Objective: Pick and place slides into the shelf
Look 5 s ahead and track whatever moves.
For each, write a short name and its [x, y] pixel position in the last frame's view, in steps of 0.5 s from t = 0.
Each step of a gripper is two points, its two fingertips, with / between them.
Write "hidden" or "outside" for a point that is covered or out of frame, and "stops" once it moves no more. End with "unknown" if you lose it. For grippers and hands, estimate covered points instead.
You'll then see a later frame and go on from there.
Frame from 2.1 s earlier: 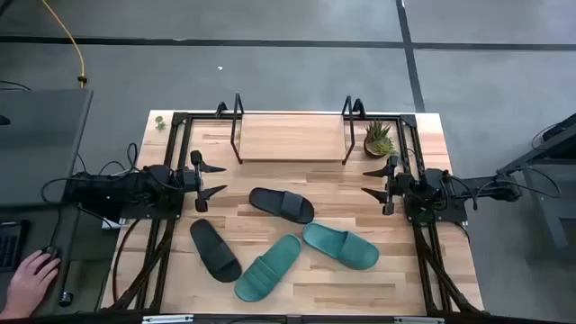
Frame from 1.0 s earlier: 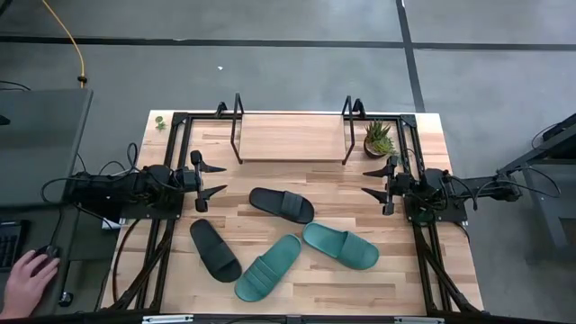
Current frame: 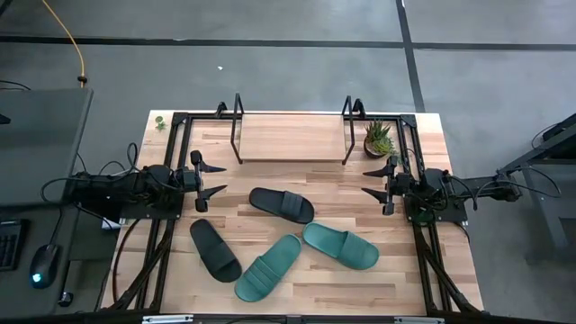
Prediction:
robot's right gripper: [361, 188]/[362, 174] [361, 188]/[362, 174] [361, 188]/[362, 174] [361, 188]/[362, 174] [361, 188]/[362, 174] [361, 188]/[362, 174] [361, 188]/[362, 174] [361, 188]/[362, 174] [361, 188]/[362, 174] [361, 188]/[362, 174] [369, 177]/[372, 162]

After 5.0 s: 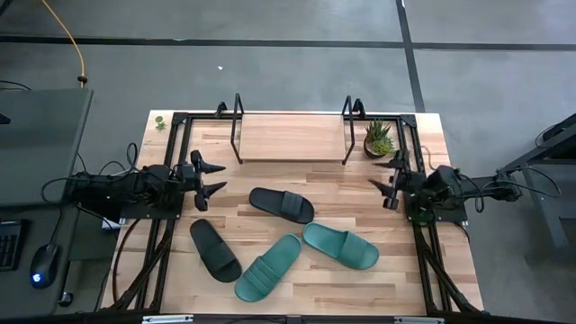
robot's left gripper: [225, 167]/[228, 180] [219, 155]/[223, 167] [218, 153]/[221, 164] [217, 153]/[220, 163] [221, 153]/[224, 163] stops
robot's right gripper: [369, 177]/[372, 162] [379, 163]/[384, 150] [384, 164]/[387, 151] [366, 171]/[368, 156] [336, 182]/[340, 166] [322, 189]/[326, 176] [316, 194]/[319, 182] [315, 202]/[317, 188] [323, 222]/[320, 208] [339, 236]/[337, 223] [349, 244]/[347, 230]

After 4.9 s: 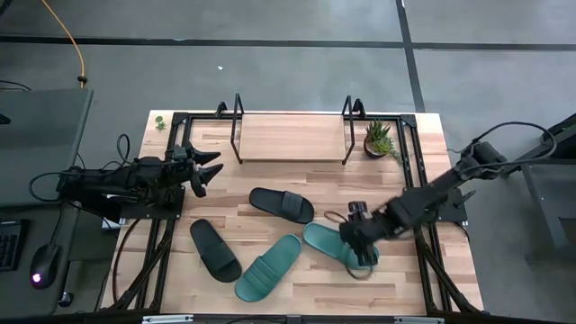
teal slide sandal: [341, 247] [341, 247] [341, 247] [341, 247] [341, 247] [339, 245] [340, 243] [342, 236] [344, 227] [332, 212] [312, 213]
robot's left gripper: [221, 155]/[225, 165] [221, 155]/[225, 165] [221, 156]/[225, 166] [221, 156]/[225, 166] [221, 156]/[225, 166] [221, 156]/[225, 166] [221, 156]/[225, 166] [221, 156]/[225, 166] [224, 163]/[226, 176] [234, 177]/[232, 192] [252, 186]/[250, 201]
robot's right gripper: [348, 246]/[346, 232] [357, 241]/[358, 227] [360, 258]/[361, 244] [365, 255]/[365, 244] [362, 251]/[363, 241] [356, 245]/[358, 236] [357, 239]/[358, 236] [371, 224]/[371, 224] [367, 214]/[367, 214] [355, 201]/[355, 201] [337, 201]/[337, 201]

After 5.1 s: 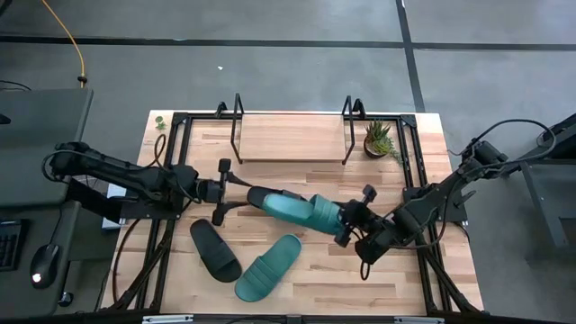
teal slide sandal: [308, 213] [296, 212] [285, 210] [277, 208] [275, 204] [280, 197] [279, 181] [283, 164] [292, 151] [301, 137] [311, 131]
robot's left gripper: [254, 189]/[251, 204] [257, 197]/[254, 212] [257, 202]/[253, 218] [256, 207]/[254, 212] [256, 203]/[255, 209] [257, 197]/[256, 201] [256, 186]/[256, 190] [261, 173]/[262, 177] [279, 167]/[280, 170] [292, 149]/[293, 153] [301, 140]/[302, 144]
robot's right gripper: [331, 204]/[331, 204] [316, 202]/[316, 202] [305, 200]/[305, 200] [299, 196]/[299, 196] [296, 192]/[298, 187] [304, 185]/[308, 173] [328, 173]/[335, 163] [329, 173]/[336, 163] [338, 172]/[345, 162] [346, 174]/[354, 163] [346, 174]/[354, 164]

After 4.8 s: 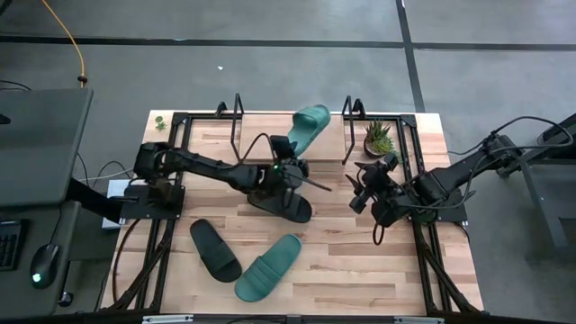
teal slide sandal: [306, 131] [319, 131] [316, 126] [319, 131] [324, 138] [324, 141] stops
robot's left gripper: [297, 142]/[297, 145] [310, 142]/[311, 145] [308, 134]/[309, 137] [311, 139]/[312, 143] [315, 144]/[315, 147] [312, 139]/[314, 146] [311, 142]/[313, 154] [304, 153]/[306, 172] [302, 157]/[305, 176] [283, 139]/[291, 160] [270, 135]/[277, 153]
robot's right gripper: [346, 174]/[354, 164] [346, 175]/[354, 164] [346, 175]/[354, 165] [346, 175]/[354, 165] [346, 175]/[354, 165] [345, 177]/[353, 166] [345, 178]/[352, 168] [345, 179]/[352, 168] [347, 181]/[355, 171] [343, 185]/[349, 174] [334, 186]/[338, 176]

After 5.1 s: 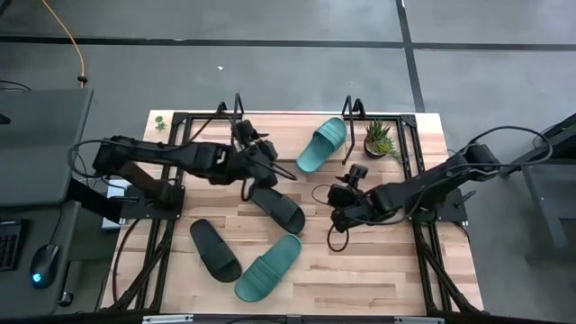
teal slide sandal: [321, 145] [321, 145] [321, 145] [321, 145] [323, 145] [328, 145] [332, 145] [334, 146] [331, 148] [329, 147] [324, 148]
robot's left gripper: [266, 135]/[274, 152] [245, 147]/[251, 164] [237, 152]/[242, 168] stops
robot's right gripper: [331, 188]/[335, 177] [316, 191]/[319, 181] [310, 185]/[313, 175] [305, 178]/[308, 168] [304, 176]/[306, 167] [307, 173]/[307, 171] [316, 173]/[316, 173] [322, 173]/[322, 173] [315, 175]/[315, 175] [313, 172]/[313, 172] [310, 178]/[310, 178]

